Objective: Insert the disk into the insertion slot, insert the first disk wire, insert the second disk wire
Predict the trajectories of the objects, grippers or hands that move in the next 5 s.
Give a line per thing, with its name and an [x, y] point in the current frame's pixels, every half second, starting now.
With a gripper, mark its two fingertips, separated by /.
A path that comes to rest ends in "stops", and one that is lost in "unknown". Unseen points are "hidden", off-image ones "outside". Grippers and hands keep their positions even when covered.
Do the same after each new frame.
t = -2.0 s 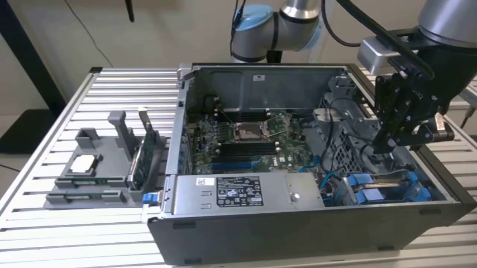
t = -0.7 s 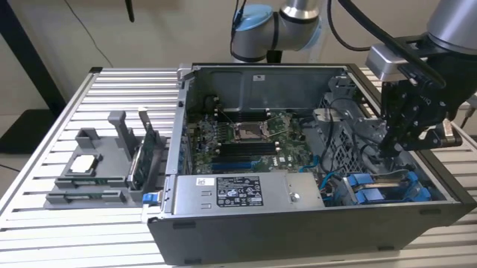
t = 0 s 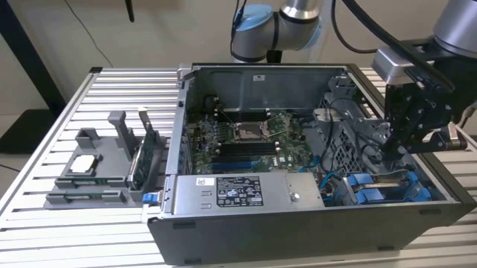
black disk cable with connector: [375, 144] [377, 145] [378, 145] [380, 145] [382, 144] stops
gripper: [389, 152]/[393, 157] [391, 154]/[394, 158] [391, 157]/[394, 161] [392, 160]/[395, 164] [393, 162]/[397, 167] [396, 163]/[400, 168] [397, 164]/[400, 169] [396, 165]/[399, 170] stops

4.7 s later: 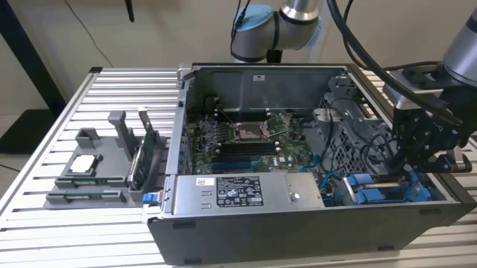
gripper: [396, 169]/[399, 173] [396, 169]/[399, 174] [395, 169]/[398, 174] [394, 171]/[397, 176] [393, 169]/[398, 178] [394, 165]/[401, 177] [396, 162]/[404, 174] [398, 159]/[406, 171] [399, 155]/[408, 167] [398, 152]/[406, 164] [398, 148]/[406, 160]

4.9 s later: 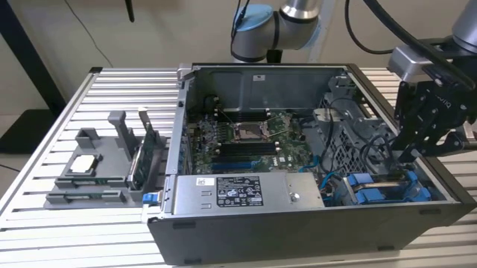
black disk cable with connector: [387, 142] [388, 142] [388, 141] [390, 140] [392, 140] [393, 139] [394, 139] stops
gripper: [398, 149]/[406, 160] [398, 146]/[406, 157] [399, 144]/[407, 156] [402, 141]/[410, 152] [404, 140]/[412, 150] [406, 138]/[414, 149] [409, 138]/[418, 148] [413, 137]/[421, 148] stops

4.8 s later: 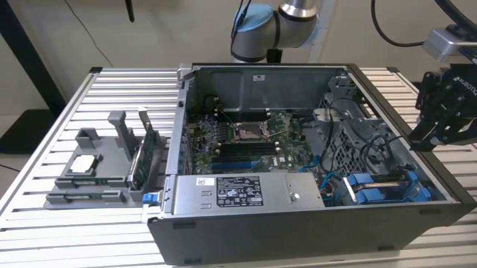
gripper: [415, 139]/[423, 150] [415, 139]/[422, 149] [415, 138]/[422, 149] [415, 139]/[423, 150] [419, 145]/[421, 149] [419, 146]/[421, 149] [418, 144]/[423, 151] [418, 145]/[423, 153] [419, 150]/[421, 154] [422, 148]/[422, 149] [421, 146]/[423, 150]

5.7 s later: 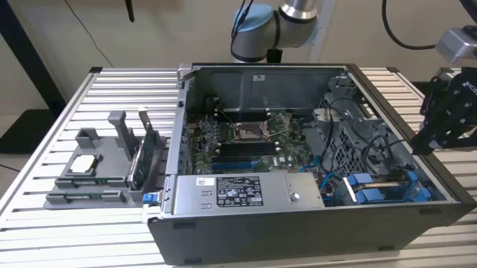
black disk cable with connector: [400, 141] [398, 139] [397, 137] [395, 135] [391, 133] [382, 131] [373, 131] [365, 133] [365, 134] stops
gripper: [416, 145]/[420, 152] [415, 147]/[419, 154] [415, 146]/[416, 149] [414, 142]/[415, 145] [409, 138]/[410, 141] [401, 136]/[403, 140] [389, 137]/[390, 140] [379, 138]/[380, 142] [378, 139]/[379, 142] [378, 140]/[380, 144] [380, 144]/[381, 147]

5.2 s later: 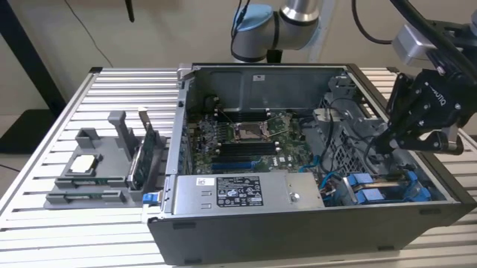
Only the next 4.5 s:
gripper: [381, 145]/[382, 149] [382, 149]/[383, 152] [383, 151]/[384, 155] [383, 152]/[385, 156] [383, 153]/[385, 156] [384, 154]/[385, 158] [384, 156]/[386, 160] [385, 158]/[387, 162] stops

